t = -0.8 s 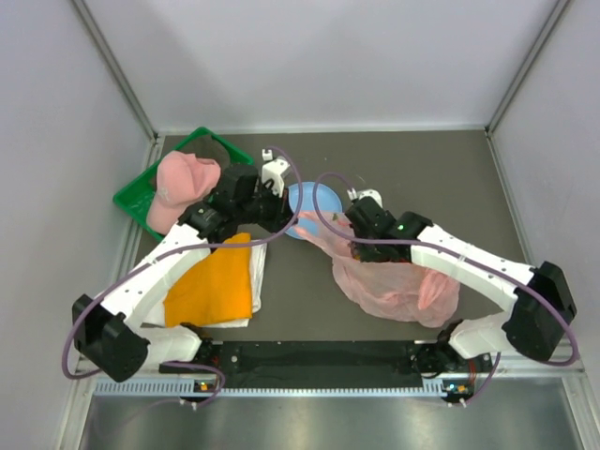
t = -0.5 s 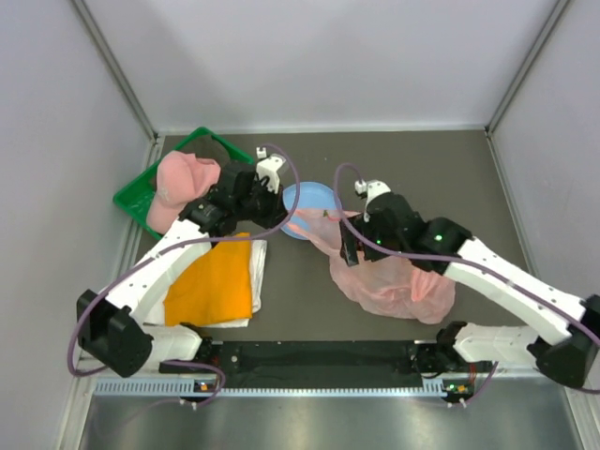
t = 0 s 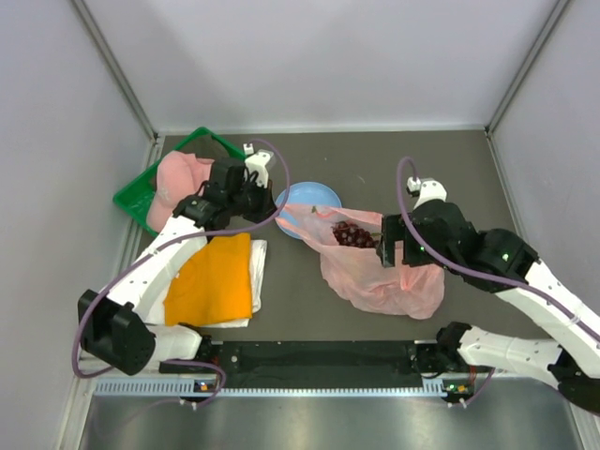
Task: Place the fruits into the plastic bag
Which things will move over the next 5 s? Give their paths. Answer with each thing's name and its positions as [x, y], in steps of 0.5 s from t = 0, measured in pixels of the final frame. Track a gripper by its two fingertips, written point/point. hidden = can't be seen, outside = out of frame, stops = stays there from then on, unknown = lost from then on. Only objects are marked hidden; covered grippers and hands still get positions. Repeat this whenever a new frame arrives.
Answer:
pink plastic bag: [371, 262] [371, 262] [371, 262] [370, 262] [371, 257] [387, 248] [377, 254] [367, 253] stops
bunch of dark red grapes: [355, 236] [356, 236] [355, 236] [355, 236] [353, 241] [368, 250] hidden [347, 254] hidden hidden hidden
robot's left gripper: [277, 212]/[277, 212] [277, 211]/[277, 211] [278, 212]/[278, 212] [284, 214]/[284, 214] [292, 208]/[292, 208] [299, 150]/[299, 150] [315, 178]/[315, 178] [308, 180]/[308, 180] [302, 179]/[302, 179] [287, 174]/[310, 184] [246, 158]/[273, 161]
robot's right gripper: [379, 249]/[414, 244] [385, 271]/[417, 266] [375, 265]/[405, 262] [371, 273]/[397, 272] [380, 246]/[380, 246] [470, 171]/[470, 171] [428, 209]/[428, 209] [427, 189]/[427, 189] [423, 189]/[423, 189] [403, 198]/[437, 199] [431, 189]/[470, 193]

